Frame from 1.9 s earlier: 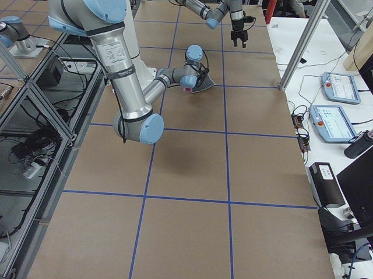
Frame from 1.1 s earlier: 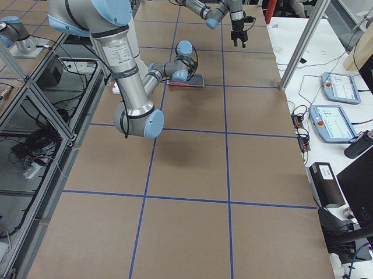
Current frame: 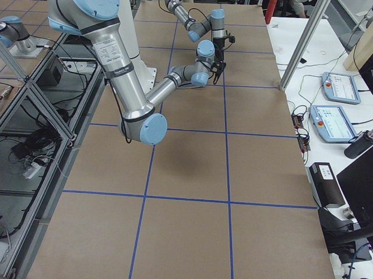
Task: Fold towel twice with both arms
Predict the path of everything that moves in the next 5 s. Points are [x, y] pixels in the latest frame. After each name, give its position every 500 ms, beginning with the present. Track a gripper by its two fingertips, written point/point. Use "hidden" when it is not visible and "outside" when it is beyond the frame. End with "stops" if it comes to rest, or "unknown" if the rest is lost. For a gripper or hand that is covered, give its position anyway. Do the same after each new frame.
grey and pink towel: [186, 81] [186, 81] [186, 81] [186, 81] [187, 81] [188, 81] [189, 81] [196, 82] [205, 83] stops
robot's left gripper: [217, 63]/[220, 66] [210, 67]/[209, 71] [206, 69]/[205, 73] [203, 73]/[202, 75] [201, 75]/[200, 77] [200, 76]/[200, 77] [203, 77]/[202, 77] [213, 76]/[213, 76] [222, 77]/[222, 77] [229, 73]/[229, 76] [229, 66]/[231, 70]
robot's right gripper: [212, 65]/[204, 77] [219, 68]/[212, 81] [220, 70]/[213, 83] [220, 71]/[213, 84] [220, 73]/[213, 85] [220, 73]/[213, 86] [220, 75]/[213, 87] [219, 77]/[212, 90] stops

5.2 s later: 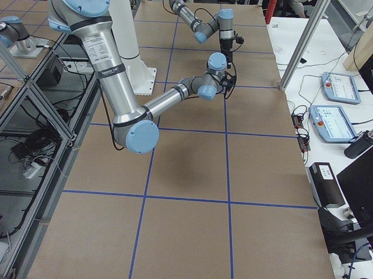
robot's left gripper: [224, 64]/[228, 67] [213, 62]/[221, 63] [201, 70]/[210, 71] [191, 72]/[200, 74] [188, 73]/[197, 76] [189, 74]/[197, 77] [191, 75]/[199, 78] [192, 76]/[199, 79] [192, 77]/[198, 79] [194, 78]/[197, 79] [195, 78]/[195, 78]

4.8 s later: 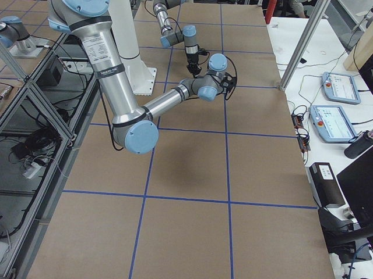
grey and pink towel: [207, 83] [210, 83] [212, 83] [216, 83] [220, 83] [221, 83] [223, 84] stops
robot's left gripper: [195, 78]/[195, 78] [198, 76]/[198, 76] [208, 72]/[208, 72] [219, 74]/[219, 74] [226, 77]/[226, 77] [226, 79]/[227, 79] [228, 79]/[228, 79] [229, 78]/[231, 78] [229, 73]/[239, 73] [231, 63]/[241, 64] [228, 42]/[235, 43]
robot's right gripper: [219, 80]/[212, 93] [219, 80]/[211, 93] [218, 80]/[211, 93] [218, 81]/[212, 93] [219, 81]/[212, 94] [219, 81]/[212, 94] [219, 81]/[212, 94] [219, 81]/[212, 94] [219, 81]/[212, 93] [221, 76]/[215, 90] [228, 68]/[222, 81]

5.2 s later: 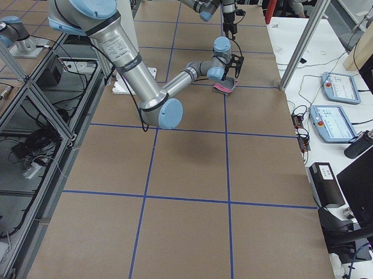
robot's right gripper: [229, 65]/[224, 77] [229, 67]/[225, 78] [231, 72]/[229, 76] [231, 77]/[231, 77] [232, 80]/[232, 80] [235, 79]/[235, 79] [235, 78]/[235, 78] [235, 75]/[235, 75] [232, 71]/[232, 71] [228, 74]/[228, 74] [224, 76]/[224, 76]

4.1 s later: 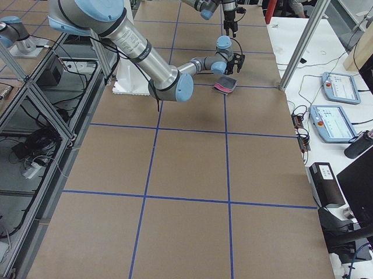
robot's left gripper: [227, 34]/[233, 36] [227, 34]/[233, 36] [227, 33]/[233, 35] [228, 33]/[234, 34] [228, 33]/[234, 34] [229, 29]/[234, 31] [228, 14]/[230, 17] outside outside outside outside
robot's right gripper: [231, 71]/[231, 71] [227, 75]/[227, 75] [223, 76]/[223, 76] [222, 75]/[222, 75] [226, 63]/[225, 67] [233, 63]/[228, 75] [241, 86]/[241, 100] [243, 124]/[247, 140] [232, 152]/[236, 170] [224, 167]/[226, 186] [210, 166]/[211, 187]

